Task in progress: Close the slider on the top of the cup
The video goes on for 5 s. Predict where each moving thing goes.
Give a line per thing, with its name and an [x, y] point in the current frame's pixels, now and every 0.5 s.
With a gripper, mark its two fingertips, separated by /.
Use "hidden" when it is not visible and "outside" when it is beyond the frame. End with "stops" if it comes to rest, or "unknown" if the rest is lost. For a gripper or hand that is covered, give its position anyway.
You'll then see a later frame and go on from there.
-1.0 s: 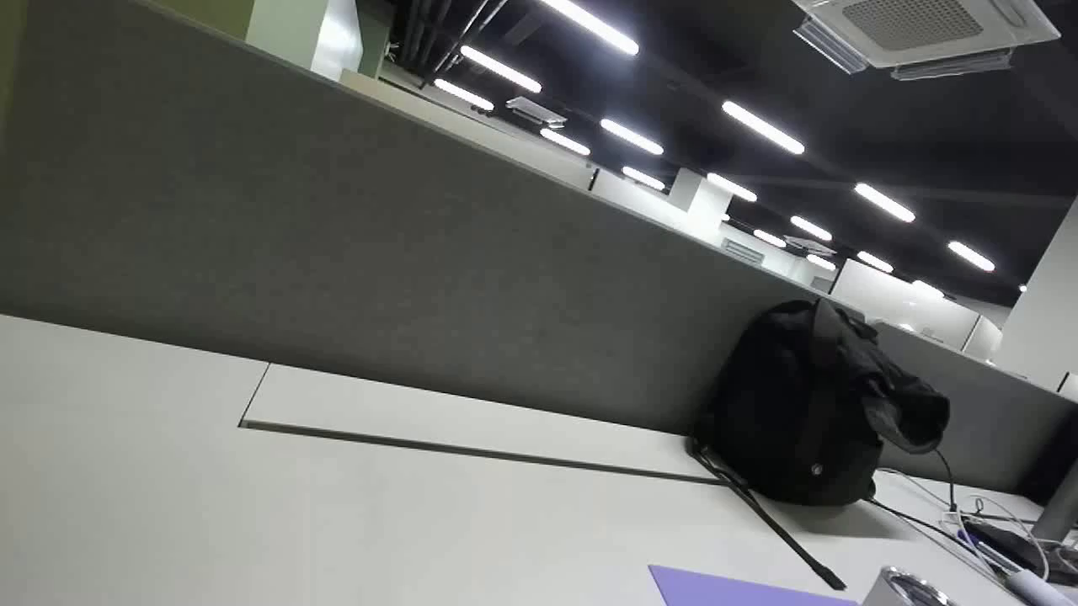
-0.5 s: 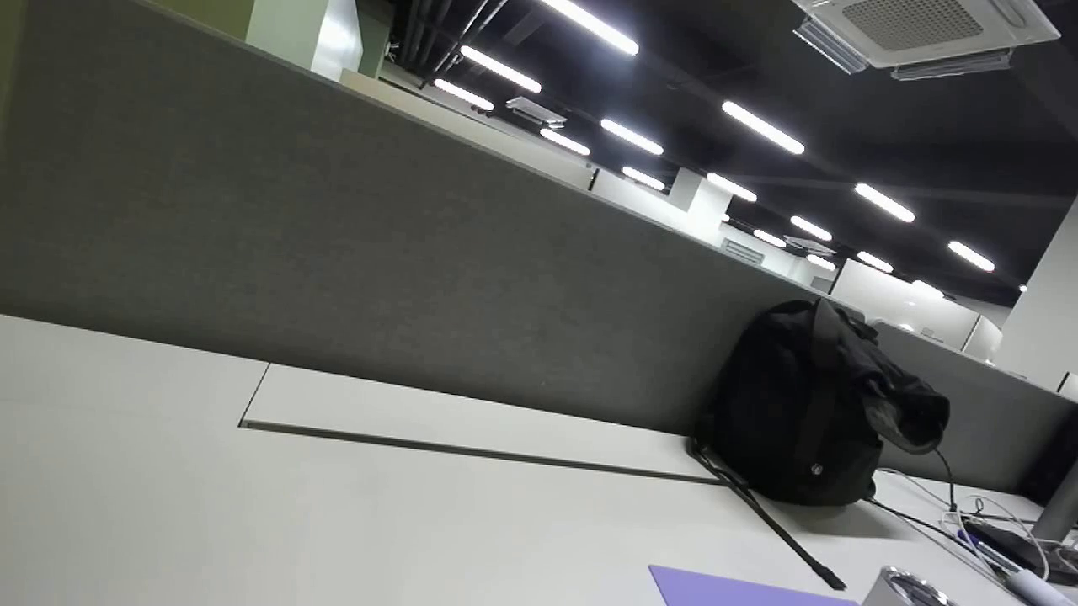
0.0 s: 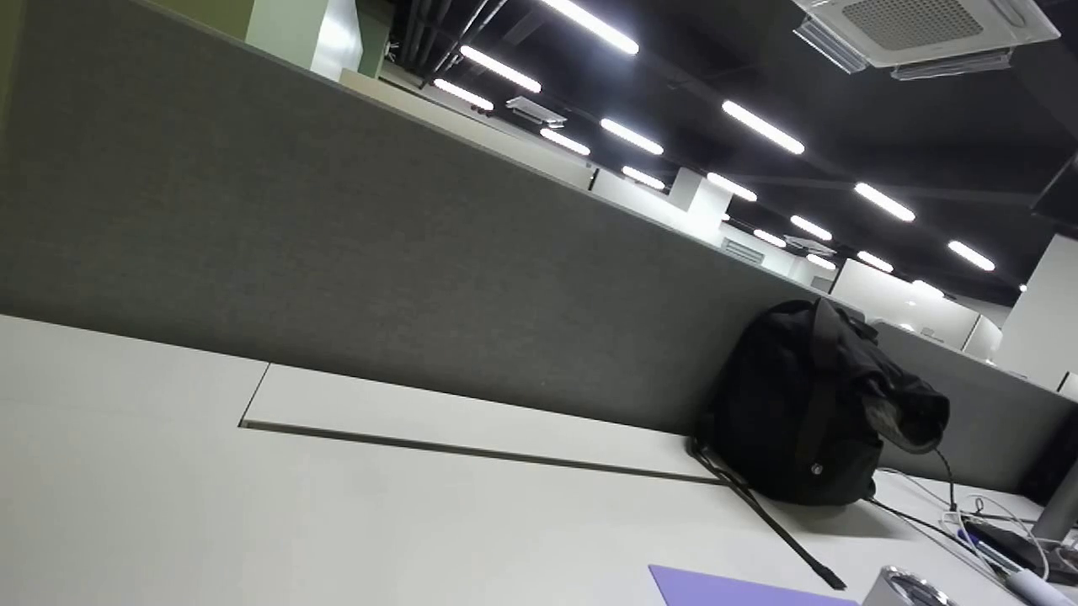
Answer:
black robot gripper: [1033, 209]/[1051, 226] [981, 373]/[998, 387] [997, 469]/[1014, 481] [1020, 496]/[1039, 509] [1019, 505]/[1039, 518] [998, 522]/[1017, 534] [962, 545]/[979, 556] [924, 567]/[940, 578] [895, 583]/[910, 594] [899, 584]/[914, 596] [919, 553]/[935, 565]

